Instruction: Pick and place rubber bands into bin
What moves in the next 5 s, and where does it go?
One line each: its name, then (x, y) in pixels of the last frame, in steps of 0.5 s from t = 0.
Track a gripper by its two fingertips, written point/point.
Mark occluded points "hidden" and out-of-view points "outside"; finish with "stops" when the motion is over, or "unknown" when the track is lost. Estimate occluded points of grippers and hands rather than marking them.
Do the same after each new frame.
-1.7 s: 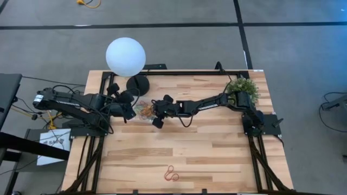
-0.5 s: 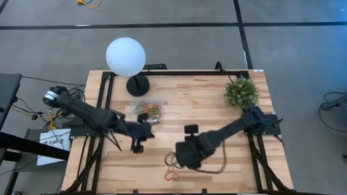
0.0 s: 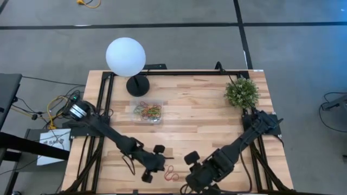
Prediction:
red rubber band: (171, 174) (171, 174) (171, 174) hidden hidden (144, 116) (145, 112) stops
robot's left gripper: (165, 169)/(164, 170) (169, 179)/(166, 184) (169, 173)/(167, 178) (164, 173)/(164, 173) (149, 123)/(149, 123) (141, 106)/(141, 106) (138, 108)/(138, 108) (137, 108)/(139, 111) (124, 101)/(126, 104) (114, 99)/(116, 103) (121, 102)/(123, 105)
robot's right gripper: (195, 181)/(193, 176) (196, 185)/(194, 180) (196, 185)/(194, 180) (196, 185)/(194, 180) (196, 185)/(193, 180) (195, 186)/(192, 181) (194, 184)/(191, 180) (178, 180)/(177, 174) (190, 166)/(188, 161) (220, 158)/(216, 154) (222, 137)/(218, 133)

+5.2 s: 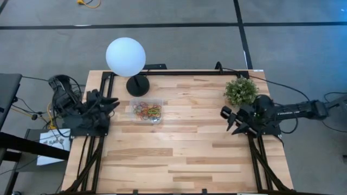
robot's left gripper: (119, 100)/(121, 103) (116, 94)/(118, 97) (114, 93)/(116, 95) (126, 123)/(125, 127) (124, 130)/(122, 135) (125, 137)/(123, 141) (129, 132)/(127, 137) (133, 130)/(132, 134) stops
robot's right gripper: (230, 134)/(226, 131) (235, 133)/(231, 130) (231, 128)/(227, 125) (228, 124)/(225, 121) (227, 125)/(224, 121) (227, 125)/(224, 121) (227, 125)/(224, 121) (226, 125)/(223, 122) (224, 126)/(221, 123) (222, 128)/(219, 124) (221, 128)/(219, 125)

